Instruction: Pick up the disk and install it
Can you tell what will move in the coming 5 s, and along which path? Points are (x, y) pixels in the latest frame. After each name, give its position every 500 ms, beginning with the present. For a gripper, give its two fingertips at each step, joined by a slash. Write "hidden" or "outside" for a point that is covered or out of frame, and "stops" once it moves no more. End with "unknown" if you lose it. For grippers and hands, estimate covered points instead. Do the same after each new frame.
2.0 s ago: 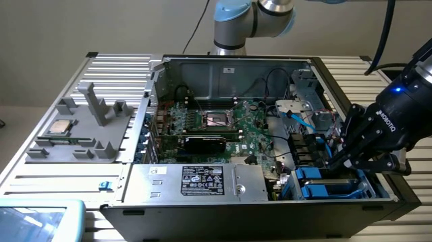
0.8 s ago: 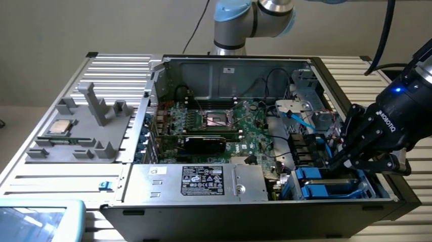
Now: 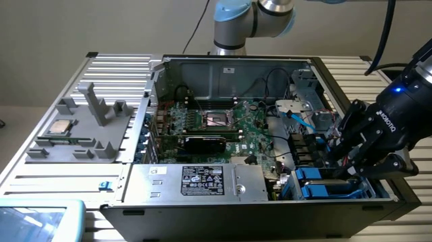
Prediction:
gripper: (341, 176)/(334, 160) (343, 178)/(334, 155) (344, 173)/(335, 151) (350, 166)/(339, 143) (357, 157)/(345, 134) (360, 154)/(347, 131) stops

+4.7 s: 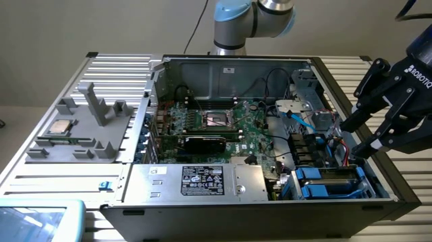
gripper: (360, 154)/(347, 131) (360, 154)/(347, 131) (356, 151)/(344, 129) (360, 152)/(348, 130) (372, 156)/(358, 134) (378, 160)/(363, 137) (382, 161)/(367, 139) (394, 163)/(377, 141) (406, 166)/(387, 143) (407, 167)/(387, 144) (402, 167)/(383, 144)

